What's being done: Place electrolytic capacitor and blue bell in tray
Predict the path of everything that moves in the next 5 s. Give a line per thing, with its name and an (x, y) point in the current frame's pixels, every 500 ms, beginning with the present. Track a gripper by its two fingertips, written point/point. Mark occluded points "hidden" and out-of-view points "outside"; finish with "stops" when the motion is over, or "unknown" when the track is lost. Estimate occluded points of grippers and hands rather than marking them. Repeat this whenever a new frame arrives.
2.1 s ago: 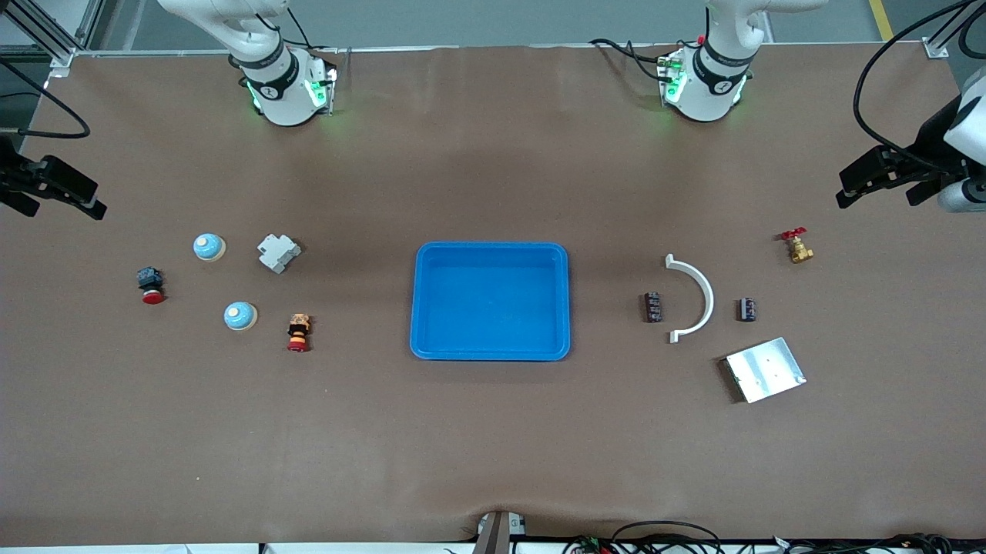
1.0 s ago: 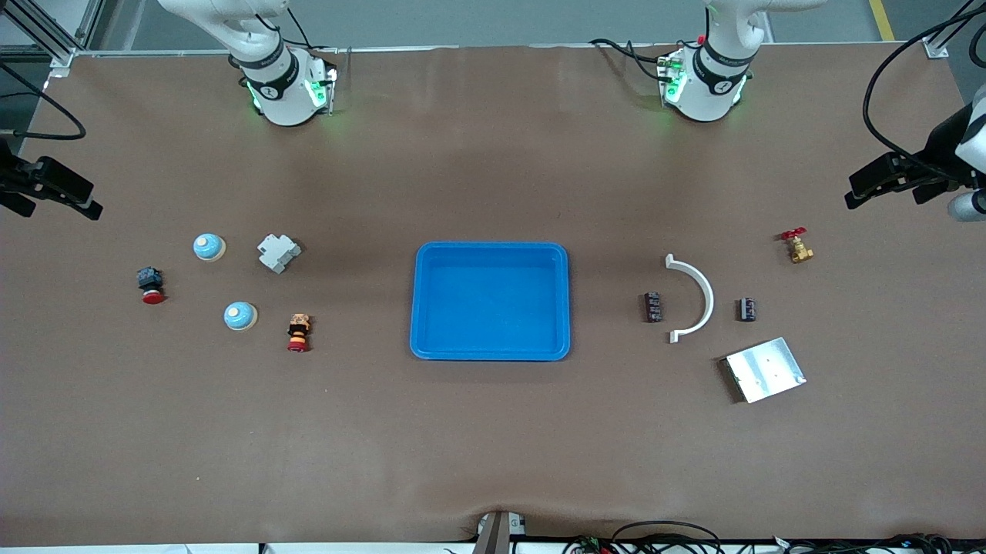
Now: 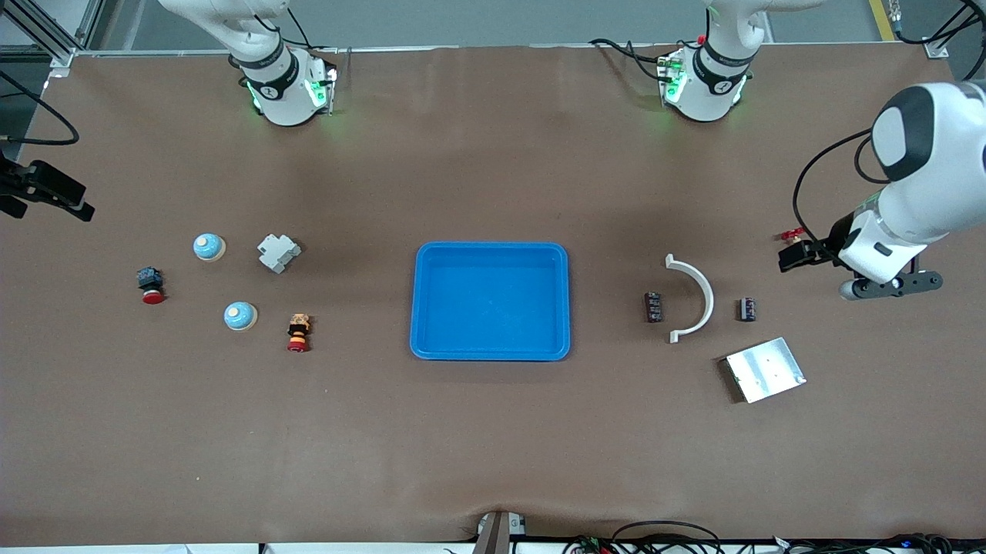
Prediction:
robot's left gripper: (782, 267)/(830, 261) (760, 287)/(803, 280) (748, 304)/(791, 301) (735, 320)/(777, 321) (722, 325)/(763, 326) (723, 323)/(763, 324) (719, 316)/(759, 317) (720, 316)/(757, 317) (730, 318)/(744, 318) (731, 318)/(745, 318) (743, 316)/(758, 316)
robot's right gripper: (27, 213)/(90, 216) (20, 211)/(83, 216) (63, 244)/(117, 249) (99, 274)/(148, 279) (129, 295)/(174, 301) (155, 304)/(199, 311) (187, 310)/(228, 317) (197, 314)/(237, 320) (207, 316)/(246, 322) (215, 316)/(252, 322) (215, 316)/(252, 323)

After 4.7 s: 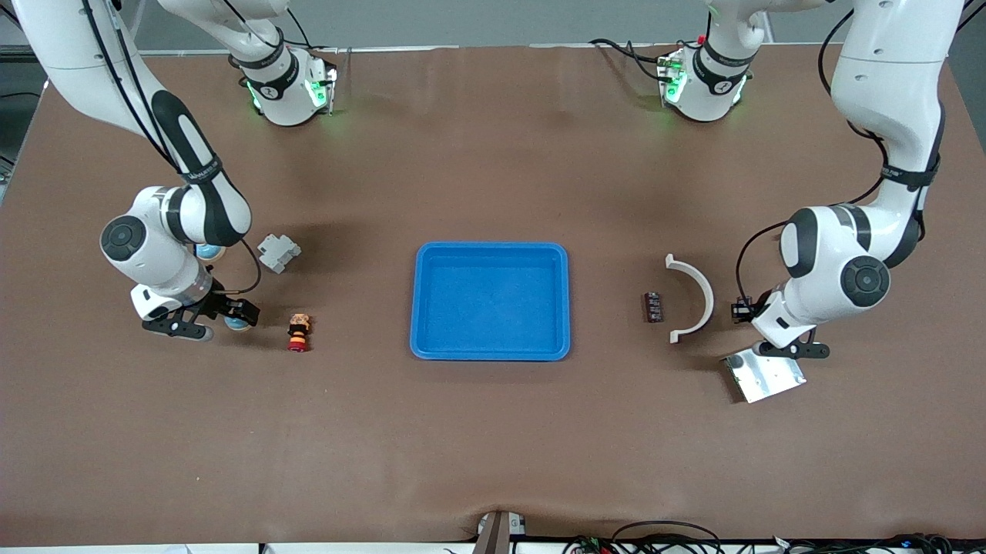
blue bell: (240, 315) (240, 315) (240, 315) (240, 315) (242, 313) (249, 307) (270, 294) (295, 276) (339, 274) (384, 274) (405, 280)
black electrolytic capacitor: (743, 308) (732, 302) (695, 297) (599, 291) (553, 291) (529, 293) (533, 295) (535, 285) (537, 278) stops
robot's left gripper: (735, 318)/(750, 318) (744, 317)/(759, 316) (702, 309)/(717, 304) (600, 298)/(613, 289) (536, 309)/(547, 300) (529, 304)/(539, 294) (537, 306)/(544, 294) (535, 293)/(542, 281) (531, 301)/(547, 274) (549, 295)/(577, 264) (599, 298)/(640, 275)
robot's right gripper: (215, 316)/(252, 322) (216, 317)/(253, 323) (219, 317)/(253, 323) (225, 320)/(250, 324) (224, 316)/(249, 321) (233, 312)/(259, 317) (254, 293)/(280, 302) (277, 273)/(302, 286) (321, 269)/(344, 284) (368, 269)/(389, 286) (391, 272)/(411, 290)

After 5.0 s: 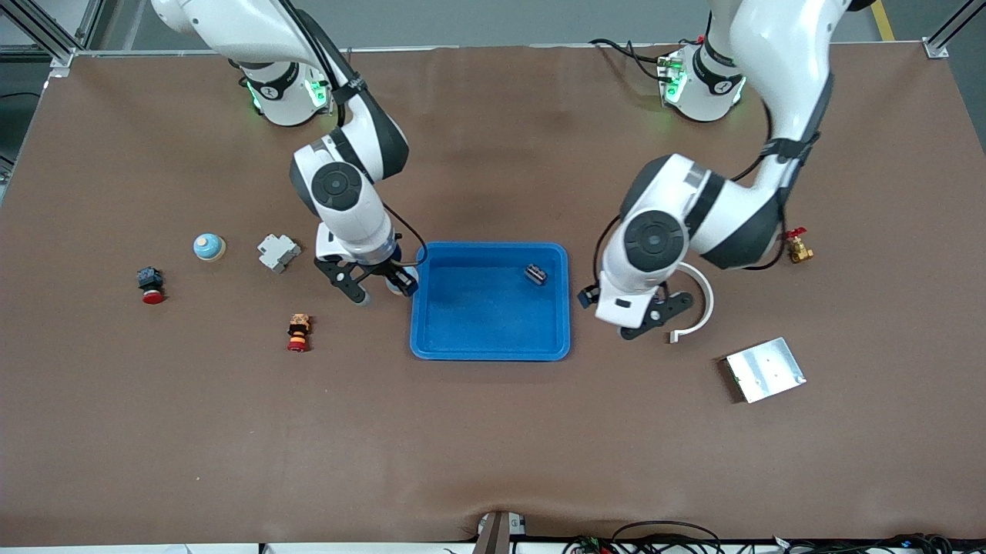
blue bell: (402, 280) (430, 274) (444, 275) stops
black electrolytic capacitor: hidden (653, 308) (653, 308) hidden hidden hidden hidden (644, 303) (643, 304) (642, 307) (620, 317)
robot's left gripper: (593, 297)/(634, 274) (673, 301)/(720, 288) (668, 318)/(712, 310) (634, 310)/(676, 306) (629, 300)/(669, 297) (628, 302)/(667, 298) (627, 302)/(665, 298) (627, 304)/(662, 300) (636, 304)/(650, 303) (637, 310)/(652, 307) (621, 322)/(634, 315)
robot's right gripper: (388, 273)/(408, 291) (415, 265)/(434, 283) (435, 266)/(452, 283) (438, 270)/(455, 287) (437, 268)/(460, 290) (425, 265)/(452, 293) (357, 262)/(392, 289) (272, 268)/(312, 288) (176, 249)/(219, 262) (139, 234)/(181, 244) (141, 231)/(181, 239)

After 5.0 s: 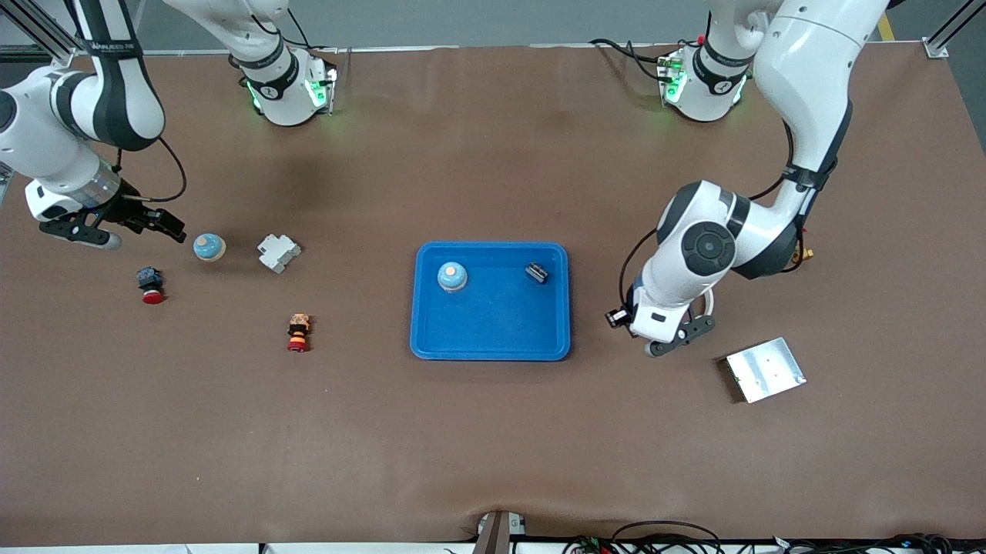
blue bell: (210, 246) (210, 246) (210, 246) (210, 246) (210, 246) (210, 246) (210, 246) (211, 248) (212, 255) (224, 270) (243, 287)
black electrolytic capacitor: (619, 317) (569, 313) (533, 309) (523, 311) (524, 314) hidden (538, 314) stops
robot's left gripper: (619, 322)/(633, 315) (574, 319)/(587, 311) (530, 312)/(543, 304) (524, 314)/(536, 307) (524, 317)/(536, 309) (513, 325)/(543, 307) (551, 295)/(589, 268) (669, 258)/(718, 232) (789, 228)/(842, 218) (779, 242)/(828, 235) (780, 245)/(829, 238)
robot's right gripper: (142, 231)/(181, 239) (150, 232)/(187, 240) (165, 235)/(201, 243) (176, 238)/(211, 245) (181, 240)/(216, 247) (188, 243)/(223, 250) (192, 243)/(226, 250) (199, 247)/(223, 251) (205, 254)/(229, 257) (203, 268)/(229, 271) (231, 285)/(257, 290)

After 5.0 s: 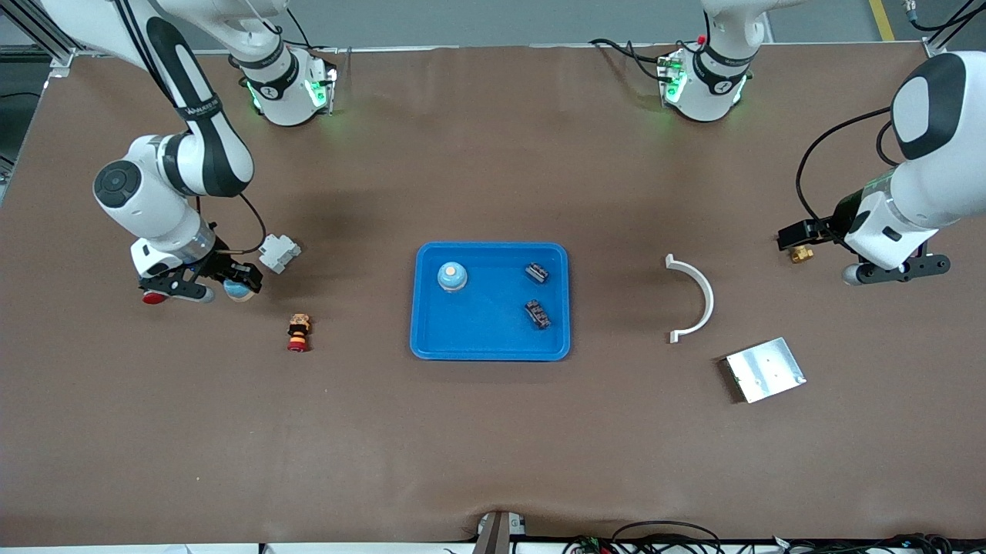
blue bell: (239, 286) (283, 296) (327, 306) (362, 305) (396, 304) (419, 307) (434, 313) (443, 316) (449, 318) stops
robot's left gripper: (780, 245)/(829, 238) (784, 254)/(834, 247) (807, 266)/(862, 264) (820, 272)/(877, 270) (829, 274)/(887, 272) stops
robot's right gripper: (230, 284)/(256, 289) (252, 295)/(279, 304) (320, 297)/(345, 311) (345, 284)/(368, 302) (393, 287)/(414, 306) (416, 296)/(435, 316) (425, 303)/(442, 323) (437, 305)/(454, 326) (443, 307)/(459, 328) (447, 308)/(463, 328) (446, 304)/(469, 331)

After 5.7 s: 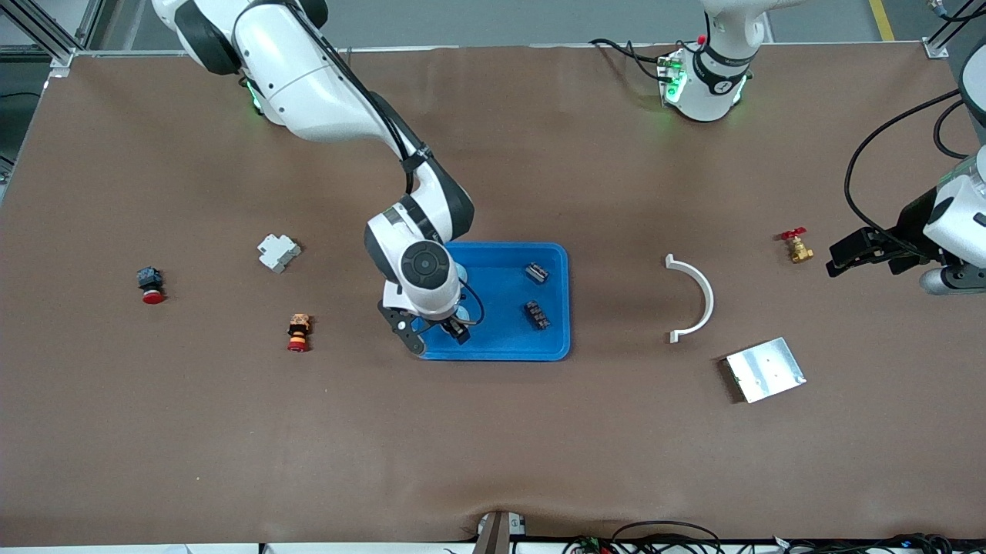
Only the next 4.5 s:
robot's left gripper: (831, 273)/(887, 270) (836, 271)/(892, 267) (835, 270)/(892, 267) (826, 270)/(883, 267) (822, 270)/(880, 267) (823, 270)/(880, 267) (840, 272)/(898, 267) (862, 222)/(924, 217) (855, 214)/(917, 209) (854, 216)/(916, 211)
robot's right gripper: (431, 302)/(457, 333) (401, 301)/(430, 332) (345, 296)/(383, 324) (243, 305)/(291, 325) (148, 319)/(201, 328) (70, 321)/(127, 327) (32, 281)/(92, 288) (36, 251)/(94, 257) (22, 252)/(83, 258) (15, 244)/(77, 251)

